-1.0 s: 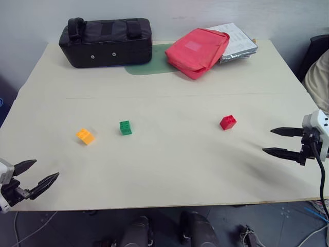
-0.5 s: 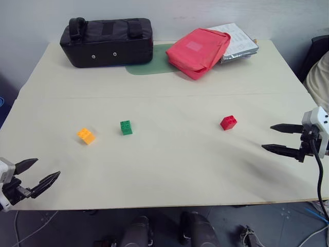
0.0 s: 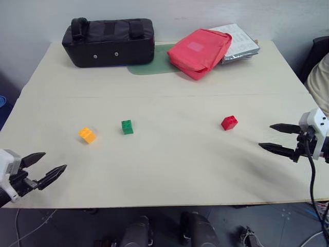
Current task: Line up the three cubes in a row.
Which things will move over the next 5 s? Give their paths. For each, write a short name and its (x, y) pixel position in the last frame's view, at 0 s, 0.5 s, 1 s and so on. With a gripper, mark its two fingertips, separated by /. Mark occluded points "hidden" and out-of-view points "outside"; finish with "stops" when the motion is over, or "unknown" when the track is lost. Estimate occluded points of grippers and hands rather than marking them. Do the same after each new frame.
red cube: (229, 123) (228, 123) (227, 122) (227, 122) (216, 171) (197, 176) (196, 179) stops
left gripper: (46, 153)/(67, 165) (84, 139)/(97, 158) (120, 133)/(126, 158) (136, 127)/(139, 155) (141, 153)/(135, 185) (140, 158)/(134, 191) (138, 158)/(133, 190) (110, 160)/(114, 186) (79, 159)/(94, 175) (100, 144)/(111, 158) (122, 129)/(128, 141)
right gripper: (269, 126)/(258, 144) (256, 120)/(242, 131) (240, 120)/(225, 125) (231, 119)/(220, 122) (213, 164)/(211, 179) (193, 169)/(193, 183) (193, 169)/(195, 188) (203, 148)/(206, 176) (213, 124)/(214, 153) (211, 126)/(210, 155) (209, 128)/(207, 158)

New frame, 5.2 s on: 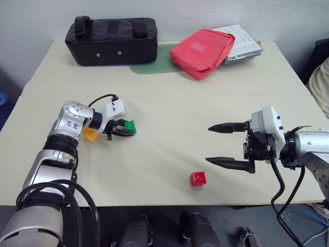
green cube: (131, 127) (142, 152) (155, 172) (157, 175) (159, 177) (159, 177) (158, 177) (156, 178) stops
yellow cube: (91, 134) (92, 133) (93, 132) (93, 132) (93, 132) (92, 133) (91, 133) (87, 134) (89, 137) (99, 154) (106, 170)
left gripper: (131, 123)/(135, 134) (143, 148)/(146, 159) (155, 168)/(157, 181) (159, 170)/(160, 183) (153, 167)/(154, 187) (113, 160)/(122, 177) (72, 152)/(89, 167) (79, 132)/(93, 145) (97, 130)/(104, 140) (112, 151)/(112, 162) (120, 167)/(117, 179)
right gripper: (208, 129)/(205, 158) (210, 146)/(211, 178) (210, 161)/(215, 194) (211, 161)/(215, 195) (210, 158)/(214, 192) (208, 148)/(213, 180) (206, 137)/(211, 168) (204, 137)/(208, 167) (204, 138)/(205, 169) (204, 147)/(207, 179) (203, 155)/(208, 188)

